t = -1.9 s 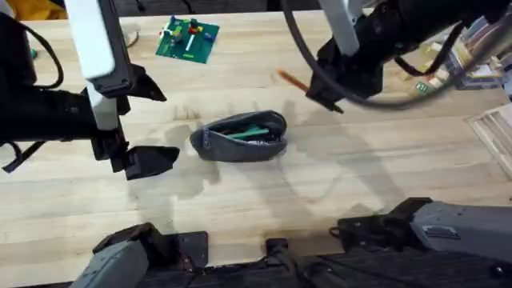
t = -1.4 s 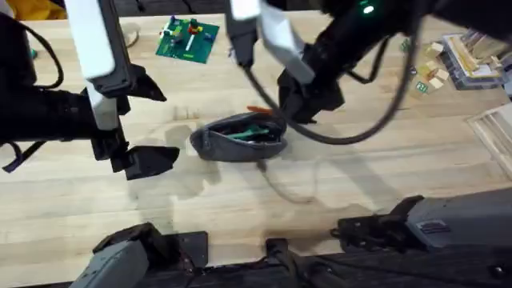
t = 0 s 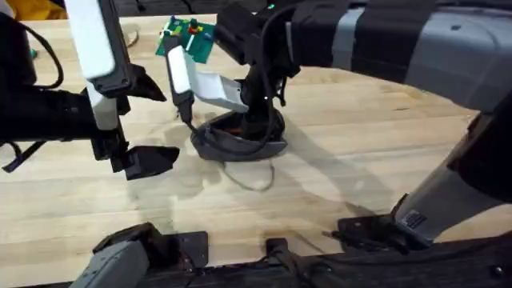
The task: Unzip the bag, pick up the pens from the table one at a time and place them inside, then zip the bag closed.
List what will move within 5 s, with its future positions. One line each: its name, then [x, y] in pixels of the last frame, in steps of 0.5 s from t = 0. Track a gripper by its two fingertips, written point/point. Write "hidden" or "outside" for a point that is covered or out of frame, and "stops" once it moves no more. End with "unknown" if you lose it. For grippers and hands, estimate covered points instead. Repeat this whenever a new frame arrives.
robot's left gripper: [167, 98]/[182, 143] [167, 98]/[182, 143] [167, 98]/[181, 144] [164, 100]/[178, 145] [162, 100]/[176, 145] [163, 99]/[175, 145] [146, 100]/[160, 144] [160, 107]/[165, 149] [168, 109]/[171, 149] stops
robot's right gripper: [240, 133]/[240, 132] [250, 155]/[238, 123] [237, 142]/[234, 106] [227, 130]/[241, 95] [222, 130]/[244, 99] [224, 121]/[248, 94] [270, 91]/[299, 64] [305, 75]/[341, 35] [317, 112]/[348, 72] [251, 96]/[294, 75] [211, 119]/[261, 112]

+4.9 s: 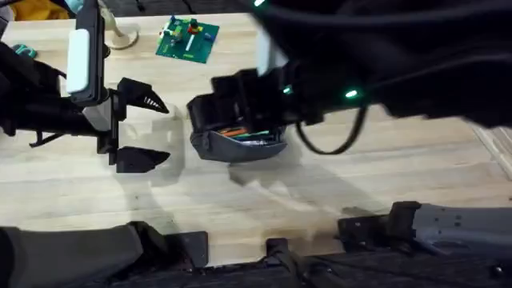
robot's left gripper: [169, 111]/[172, 150] [169, 111]/[172, 150] [169, 111]/[172, 150] [169, 111]/[172, 150] [169, 111]/[172, 150] [169, 111]/[172, 150] [169, 111]/[172, 150] [169, 111]/[172, 150] [170, 112]/[173, 151] [187, 114]/[188, 153] [205, 121]/[204, 155]
robot's right gripper: [212, 117]/[262, 110] [179, 110]/[231, 114] [166, 128]/[217, 131] [171, 139]/[217, 140] [174, 132]/[217, 136] [190, 133]/[206, 135] [202, 133]/[209, 134] [207, 133]/[207, 133] [202, 122]/[203, 122] stops

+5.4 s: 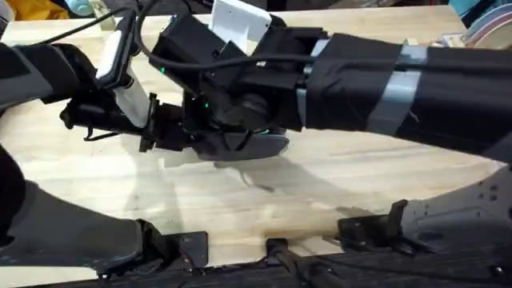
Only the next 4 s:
robot's left gripper: [206, 133]/[206, 133] [206, 131]/[206, 131] [210, 130]/[210, 130] [211, 130]/[211, 130] [208, 132]/[208, 132] [207, 132]/[207, 133] [207, 116]/[207, 151] [206, 115]/[206, 150] [177, 57]/[180, 98]
robot's right gripper: [203, 119]/[203, 119] [257, 111]/[257, 111] [298, 102]/[299, 102] [312, 127]/[312, 127] [317, 111]/[349, 118] [316, 102]/[357, 106] [314, 101]/[354, 101] [318, 99]/[357, 99] [329, 105]/[370, 96]

